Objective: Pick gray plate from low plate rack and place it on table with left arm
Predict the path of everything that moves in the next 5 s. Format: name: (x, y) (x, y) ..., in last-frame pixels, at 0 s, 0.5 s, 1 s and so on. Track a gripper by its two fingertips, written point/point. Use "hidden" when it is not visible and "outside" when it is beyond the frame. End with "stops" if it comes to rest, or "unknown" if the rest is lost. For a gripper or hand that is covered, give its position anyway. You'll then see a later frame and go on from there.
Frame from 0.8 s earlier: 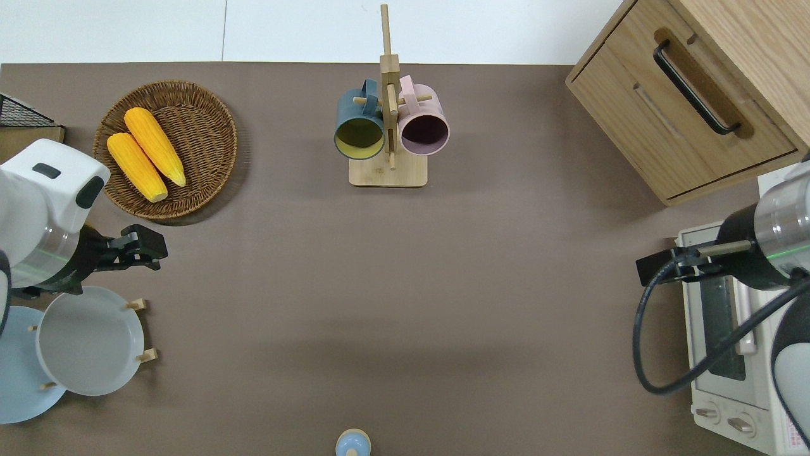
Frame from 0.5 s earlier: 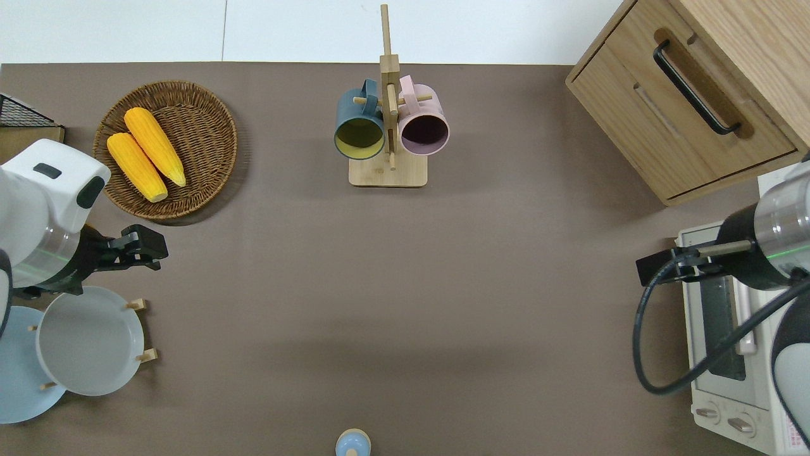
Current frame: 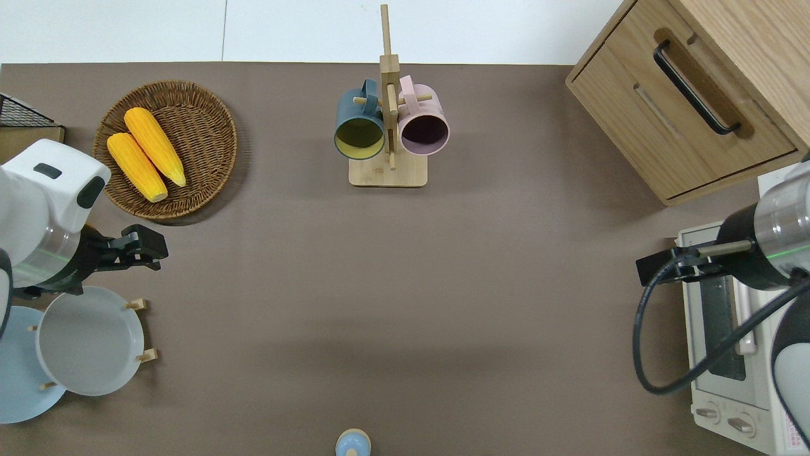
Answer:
gray plate: (90, 341) (90, 341) (90, 341) (90, 341) (90, 341) (90, 341) (90, 341) (89, 340) (78, 334) (154, 307) (219, 288)
robot's left gripper: (154, 264)/(82, 287) (145, 269)/(72, 291) (108, 292)/(31, 302) (97, 313)/(24, 315) (96, 318)/(26, 320) (81, 333)/(9, 336) (62, 346)/(24, 348) (38, 341)/(33, 341) (22, 338)/(18, 339) (65, 327)/(61, 328) (168, 297)/(165, 298)

